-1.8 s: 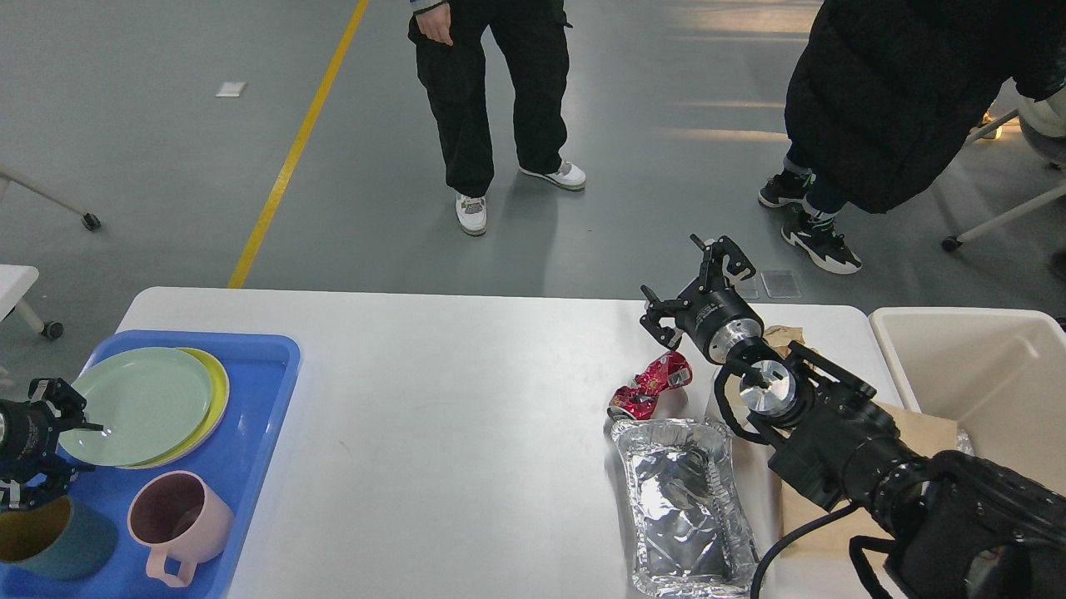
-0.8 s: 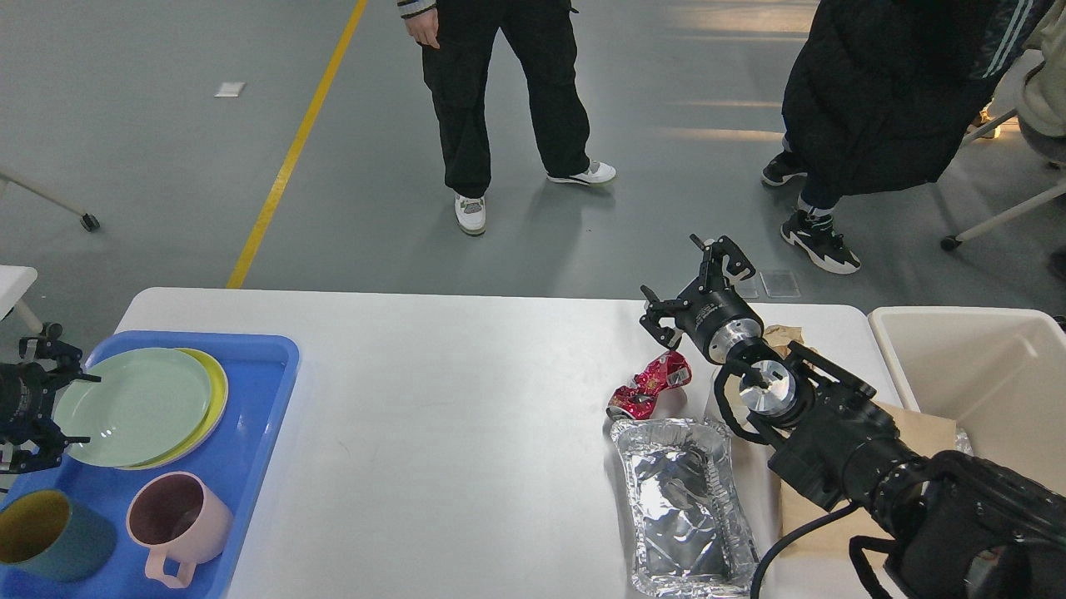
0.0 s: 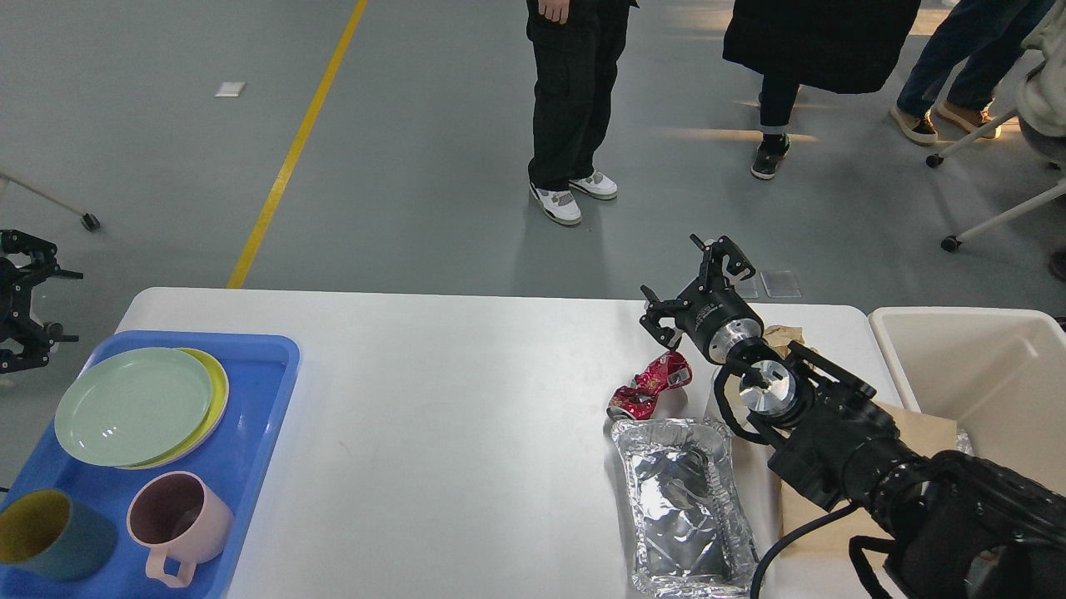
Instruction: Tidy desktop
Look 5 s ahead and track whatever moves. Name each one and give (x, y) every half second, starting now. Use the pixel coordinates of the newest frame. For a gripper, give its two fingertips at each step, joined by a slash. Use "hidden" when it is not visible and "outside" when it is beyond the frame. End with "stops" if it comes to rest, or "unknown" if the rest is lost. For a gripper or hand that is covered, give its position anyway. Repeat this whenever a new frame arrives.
robot's left gripper: (70, 286)/(64, 343) (81, 257)/(81, 314) (68, 263)/(69, 320) (72, 236)/(79, 294) (119, 196)/(137, 262) (130, 199)/(153, 262) (137, 175)/(161, 238) (133, 188)/(162, 251) (140, 197)/(168, 259) (133, 197)/(161, 259) (109, 175)/(144, 236)

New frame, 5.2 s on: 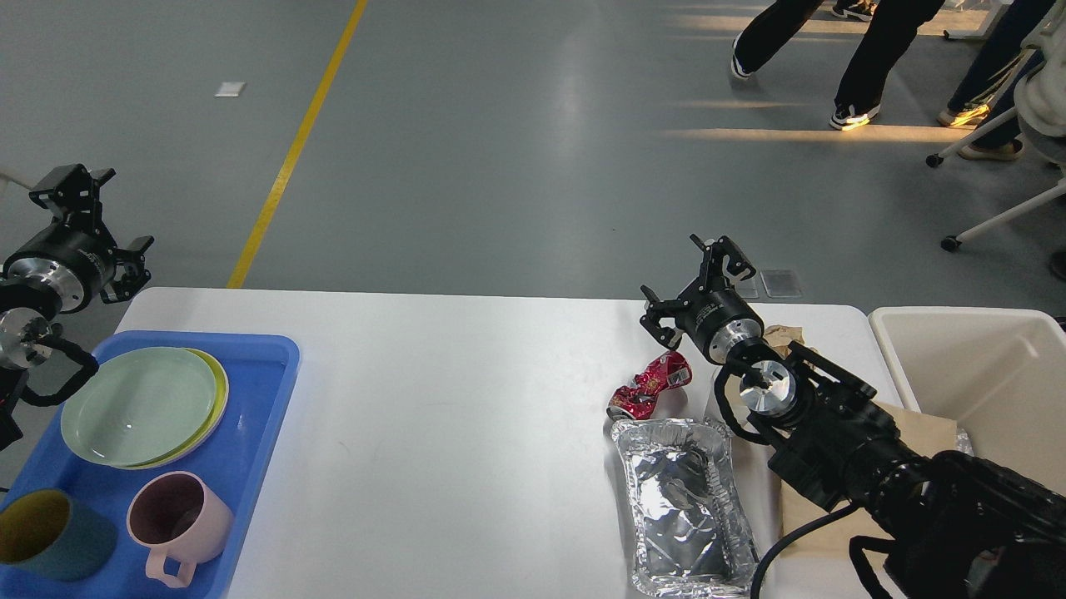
robot's left gripper: (107, 175)/(142, 236) (109, 175)/(145, 236) (99, 172)/(134, 234) (111, 204)/(142, 264) (151, 231)/(179, 288) (167, 234)/(194, 291) stops

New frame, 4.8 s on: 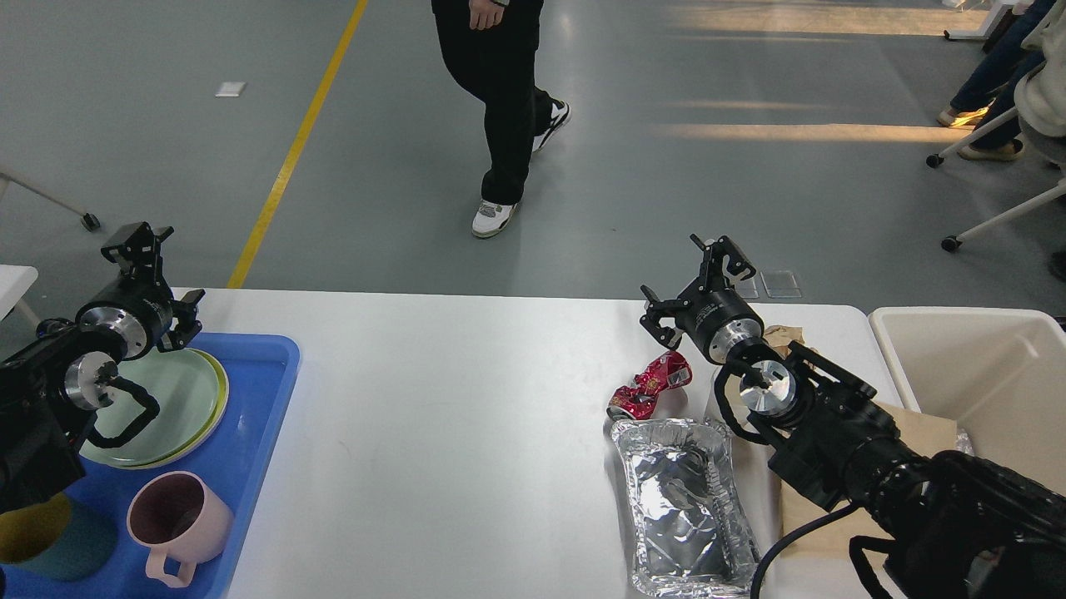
robot's right gripper: (693, 239)/(648, 285) (693, 239)/(648, 285) (693, 239)/(648, 285) (693, 239)/(648, 285) (693, 239)/(648, 285) (693, 239)/(648, 285) (693, 239)/(648, 285) (693, 239)/(648, 285) (685, 231)/(641, 278) (685, 149)/(649, 208) (704, 99)/(671, 163)

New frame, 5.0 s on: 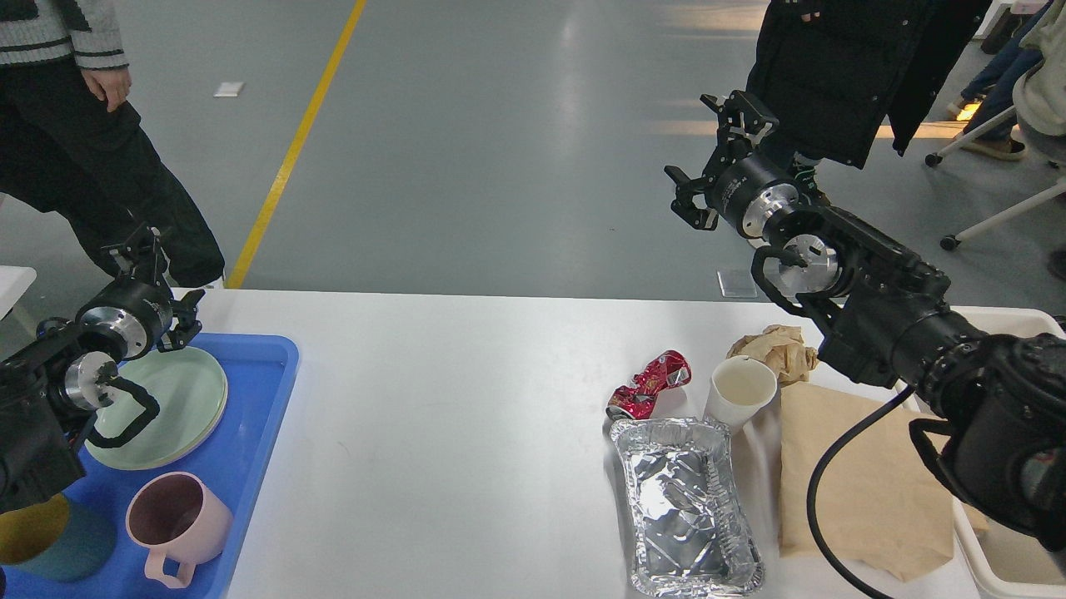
robot's right gripper: (704, 98)/(671, 162) (692, 44)/(673, 117) (645, 56)/(647, 131) (675, 57)/(676, 132) (675, 52)/(676, 129) (673, 112)/(703, 173) (697, 196)/(743, 241) (691, 285)/(745, 321) (676, 313)/(732, 348) (671, 335)/(726, 370) (674, 347)/(729, 382)

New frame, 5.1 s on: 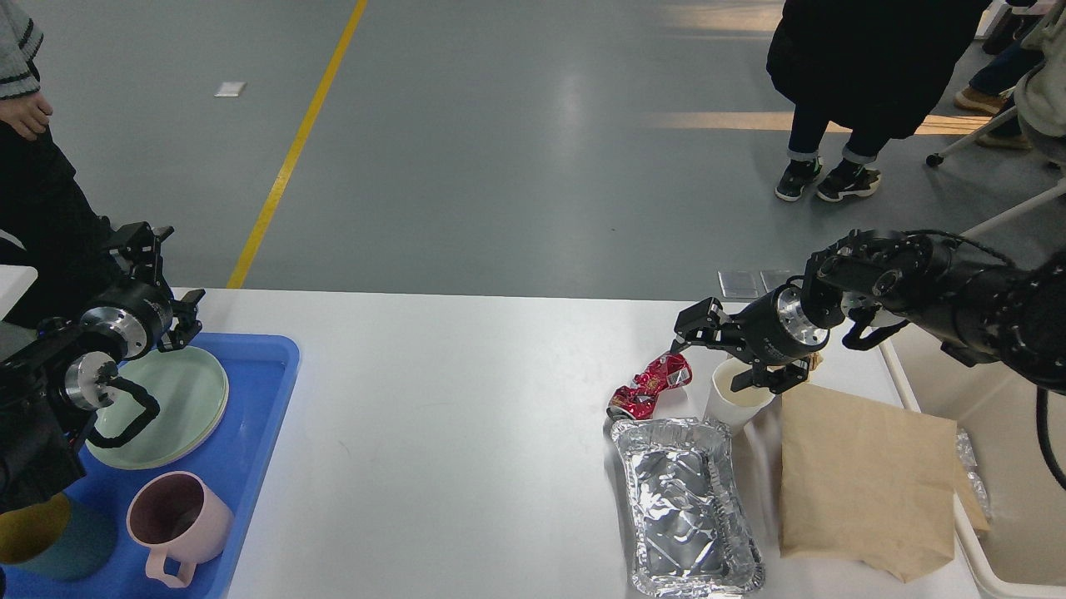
white paper cup: (738, 394) (738, 394) (731, 391) (721, 399) (725, 390) (745, 348) (798, 274) (904, 226) (1023, 243) hidden hidden
crushed red can: (650, 386) (650, 386) (650, 386) (613, 382) (594, 384) stops
robot's right gripper: (672, 347)/(726, 380) (674, 358)/(727, 390) (685, 372)/(708, 386) (694, 388)/(694, 388) (696, 380)/(696, 380) (703, 337)/(703, 337) (763, 257)/(763, 257) (867, 205)/(867, 205) (1022, 213)/(1022, 213) outside outside

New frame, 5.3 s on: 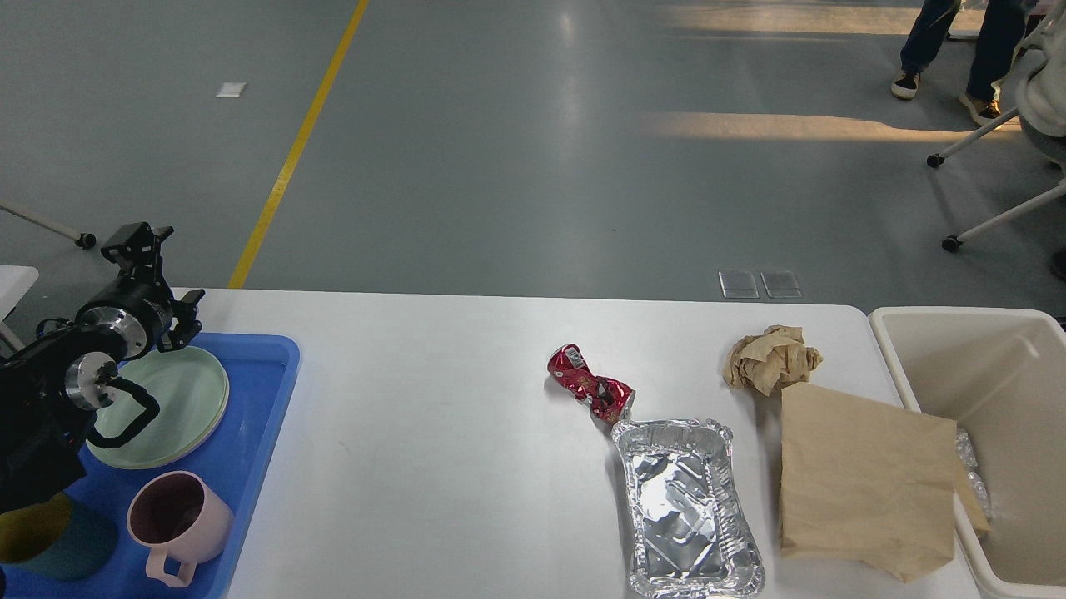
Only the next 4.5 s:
robot's right gripper: outside outside outside outside (1053, 119)/outside (956, 181)/(1015, 223) (878, 210)/(945, 248) (851, 233)/(918, 269) (804, 244)/(871, 274) (792, 264)/(857, 292)

